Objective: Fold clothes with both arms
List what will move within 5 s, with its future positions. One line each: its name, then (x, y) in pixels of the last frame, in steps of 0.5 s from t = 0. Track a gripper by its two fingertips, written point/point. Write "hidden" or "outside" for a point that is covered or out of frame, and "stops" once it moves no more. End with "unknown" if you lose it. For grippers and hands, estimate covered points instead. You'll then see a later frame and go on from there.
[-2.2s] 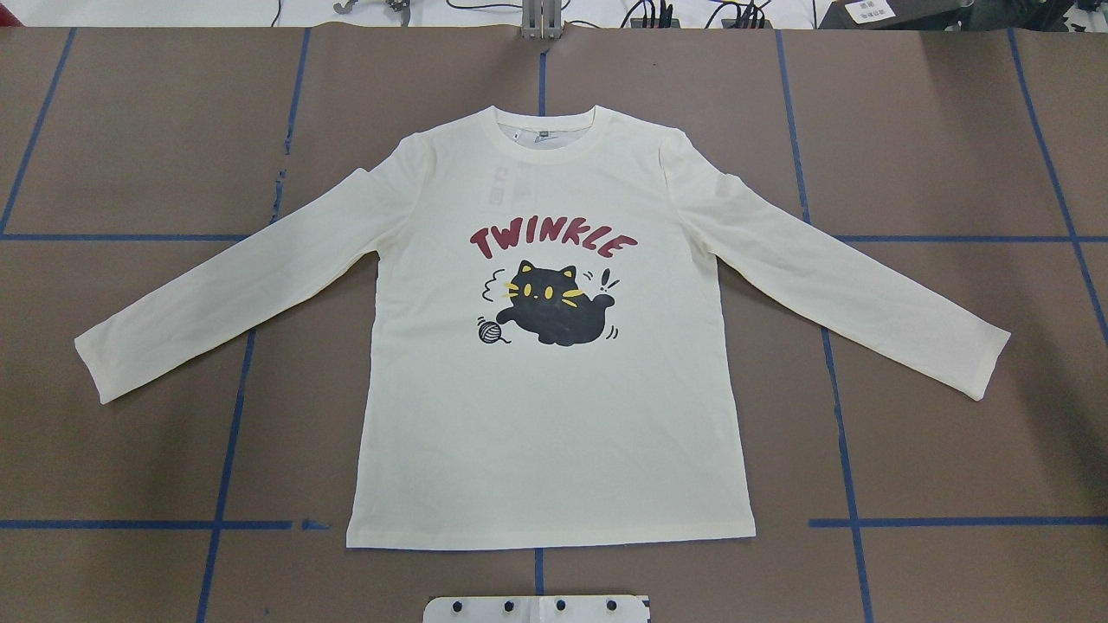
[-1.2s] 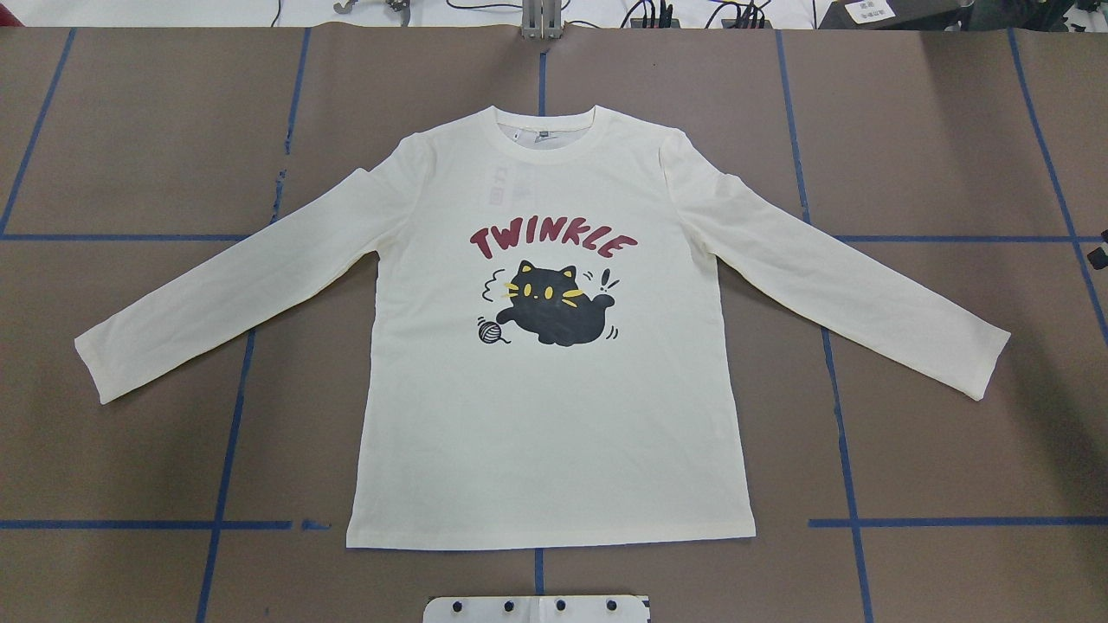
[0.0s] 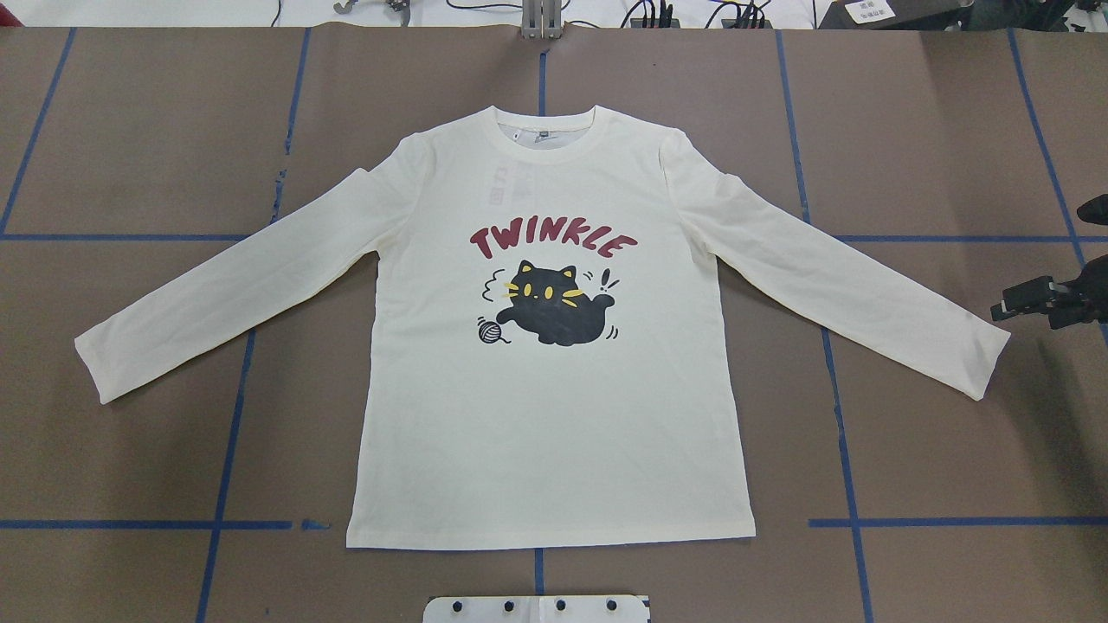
white long-sleeve shirt with cat print: (547, 329) (547, 329) (547, 329) (547, 329) (541, 327) (516, 328) (506, 330) stops
robot's left gripper: outside outside outside outside outside outside outside outside outside outside outside/(31, 313)
robot's right gripper: (995, 315)/(1049, 322) (987, 327)/(1040, 333) (986, 332)/(1029, 338) (997, 336)/(1003, 337) (929, 307)/(929, 307) (668, 225)/(668, 226) (462, 177)/(462, 177) (383, 211)/(384, 211) (339, 217)/(382, 233) (408, 229)/(473, 255) (591, 190)/(650, 219)

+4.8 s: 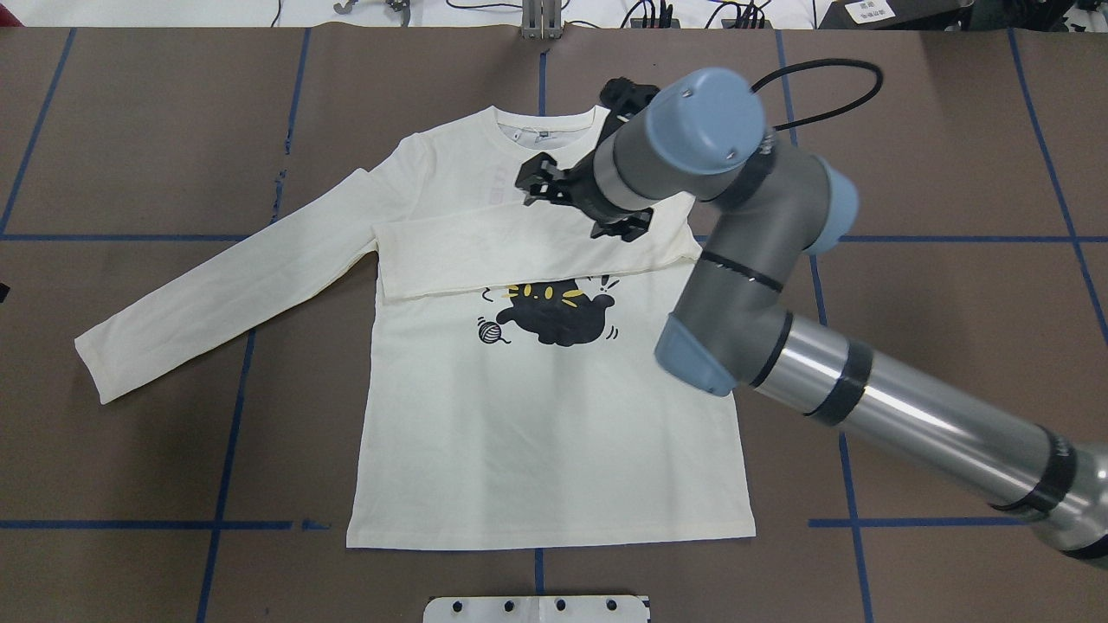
white long-sleeve shirt with cat print: (504, 332) (504, 332) (504, 332) (504, 332) (504, 332) (504, 332) (511, 332) (531, 331) (542, 333) stops
robot's left gripper: outside/(4, 298) (9, 331)/(57, 332) (35, 344)/(79, 347) (57, 351)/(93, 355) (71, 357)/(99, 360) (97, 351)/(97, 351) (134, 323)/(134, 323) (327, 238)/(327, 238) (538, 172)/(539, 172) (638, 207)/(640, 206) (683, 219)/(691, 216)
robot's right gripper: (531, 201)/(592, 231) (667, 191)/(726, 218) (691, 200)/(750, 226) (693, 200)/(751, 226) (691, 199)/(750, 225) (691, 197)/(750, 223) (696, 200)/(755, 226) (721, 212)/(780, 238) (783, 211)/(842, 238) (822, 208)/(882, 233) (821, 210)/(881, 234)

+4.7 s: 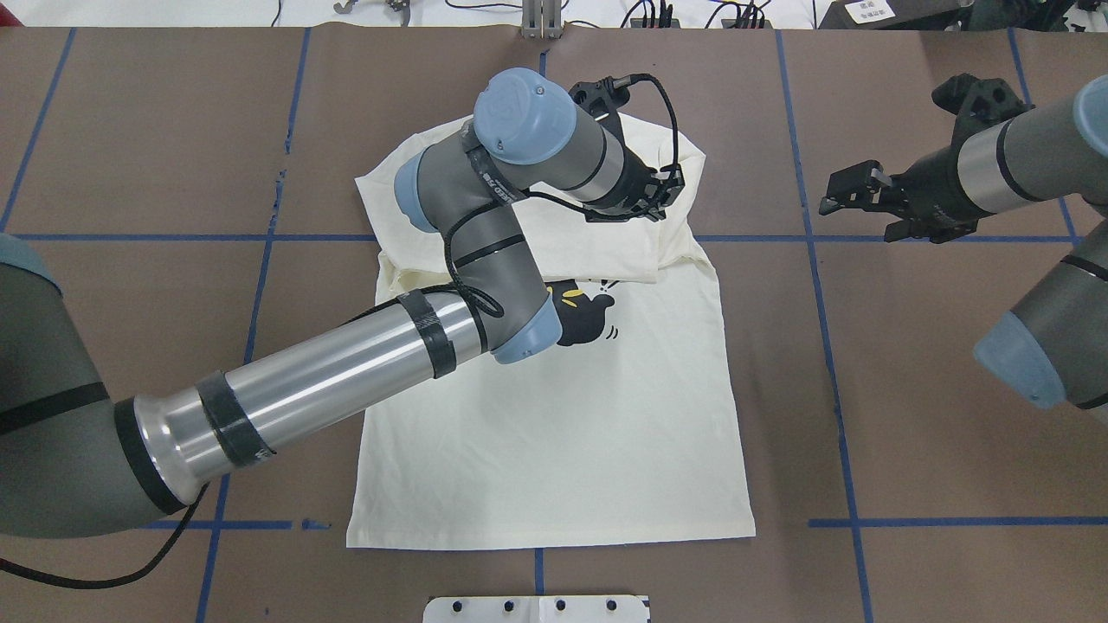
robot's left gripper: (659, 214)/(664, 212) (685, 220)/(708, 210) (561, 236)/(599, 219) (441, 246)/(478, 234) (414, 251)/(452, 241) (413, 253)/(453, 243) (414, 255)/(455, 243) (414, 255)/(455, 243) (415, 257)/(457, 244) (387, 358)/(427, 341) (355, 498)/(395, 476)
robot's right gripper: (823, 209)/(883, 233) (807, 216)/(867, 239) (709, 262)/(767, 290) (664, 378)/(724, 408) (674, 452)/(729, 482) (703, 487)/(752, 518) (718, 505)/(765, 535) (728, 520)/(758, 539) (743, 537)/(745, 538) (749, 543)/(750, 544) (750, 553)/(752, 554)

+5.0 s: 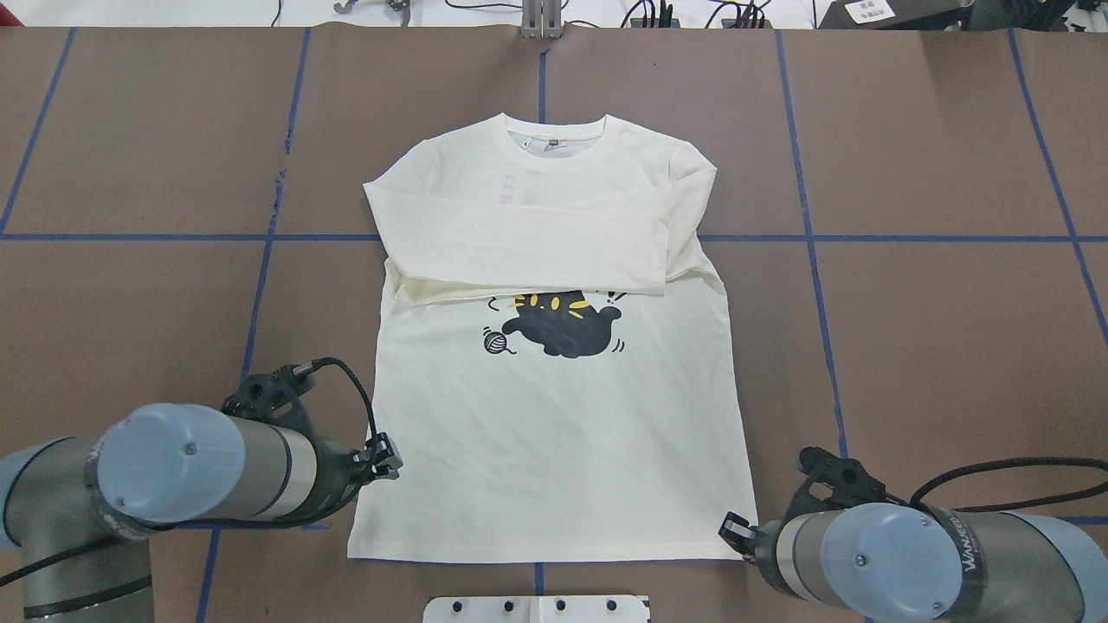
white long-sleeve shirt with cat print: (552, 348) (552, 348) (552, 348) (552, 348) (552, 348) (551, 352) (548, 370) (542, 346) (539, 298) (536, 262) (535, 258)
robot's left gripper: (356, 493)/(396, 471) (340, 573)/(381, 550) (339, 577)/(380, 556) (341, 564)/(379, 544) (353, 559)/(373, 548) (369, 551)/(370, 550) (361, 606)/(362, 606) (374, 531)/(375, 530) (355, 311)/(356, 311) (328, 202)/(328, 202) (343, 193)/(344, 193)
robot's right gripper: (750, 553)/(752, 554) (749, 551)/(750, 552) (749, 550)/(751, 551) (750, 549)/(752, 550) (751, 547)/(752, 548) (750, 545)/(751, 546) (762, 551)/(763, 552) (752, 482)/(754, 483) (725, 304)/(727, 304) (719, 191)/(720, 192) (692, 173)/(693, 173)

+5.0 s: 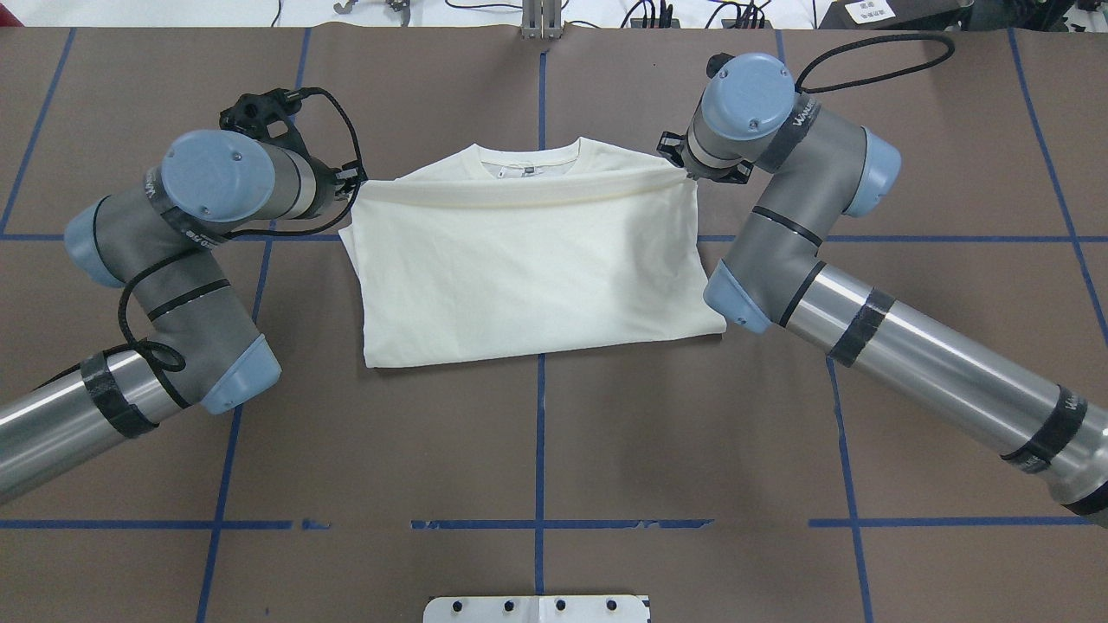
white long-sleeve shirt with cat print: (535, 258) (534, 258) (533, 258) (533, 258) (533, 258) (533, 258) (538, 262) (566, 290) (614, 356) (635, 395) (635, 395)
robot's left gripper: (343, 193)/(344, 193) (340, 195)/(355, 189) (356, 184)/(378, 173) (351, 195)/(374, 184) (349, 198)/(374, 186) (348, 200)/(372, 188) (348, 200)/(372, 188) (356, 196)/(381, 184) (372, 201)/(397, 186) (404, 240)/(429, 223) (409, 325)/(440, 306)
robot's right gripper: (693, 173)/(694, 174) (674, 165)/(681, 168) (680, 187)/(715, 202) (706, 260)/(746, 289) (693, 297)/(731, 327) (700, 313)/(718, 328) (714, 322)/(715, 322) (738, 381)/(739, 381) (772, 534)/(773, 535) (750, 595)/(785, 613) (723, 487)/(786, 524)

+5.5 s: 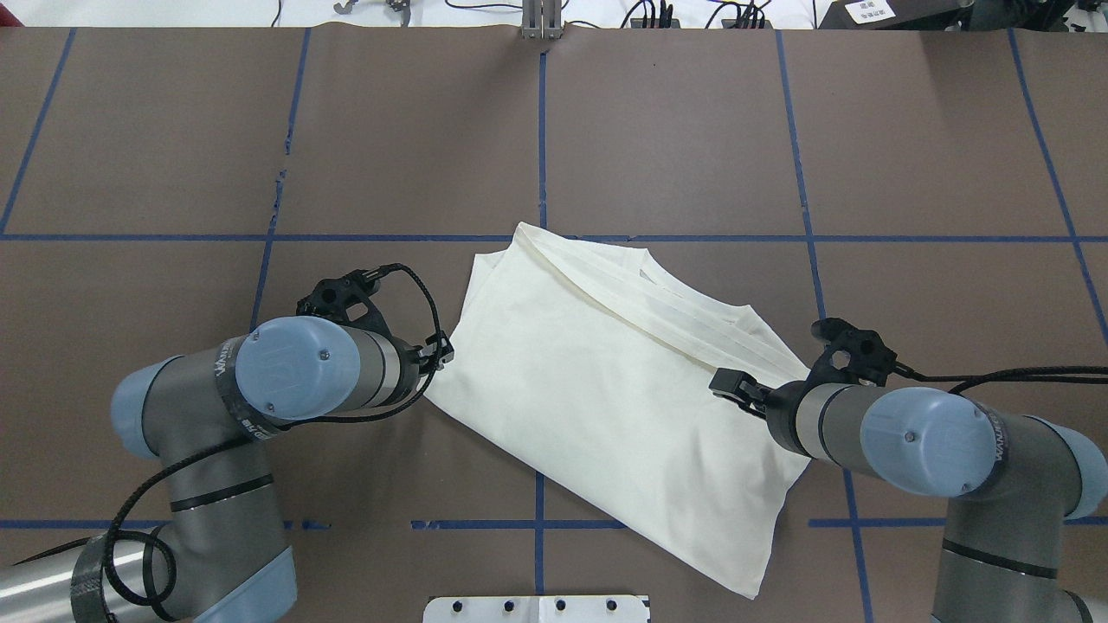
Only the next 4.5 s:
white long-sleeve shirt with cat print: (635, 395) (635, 395) (635, 395) (635, 395) (590, 377) (543, 358) (508, 309) (503, 303) stops
robot's left gripper: (406, 380)/(440, 362) (412, 396)/(443, 380) (417, 403)/(444, 390) (430, 389)/(432, 388) (398, 353)/(399, 353) (366, 260)/(367, 259) (391, 155)/(392, 155) (403, 150)/(416, 145) (383, 172)/(403, 163) (381, 175)/(401, 166)
robot's right gripper: (719, 390)/(777, 424) (720, 371)/(777, 405) (719, 368)/(776, 402) (719, 367)/(775, 401) (715, 367)/(772, 401) (692, 363)/(747, 397) (677, 362)/(732, 396) (636, 355)/(691, 388) (557, 360)/(610, 385) (551, 400)/(589, 404)

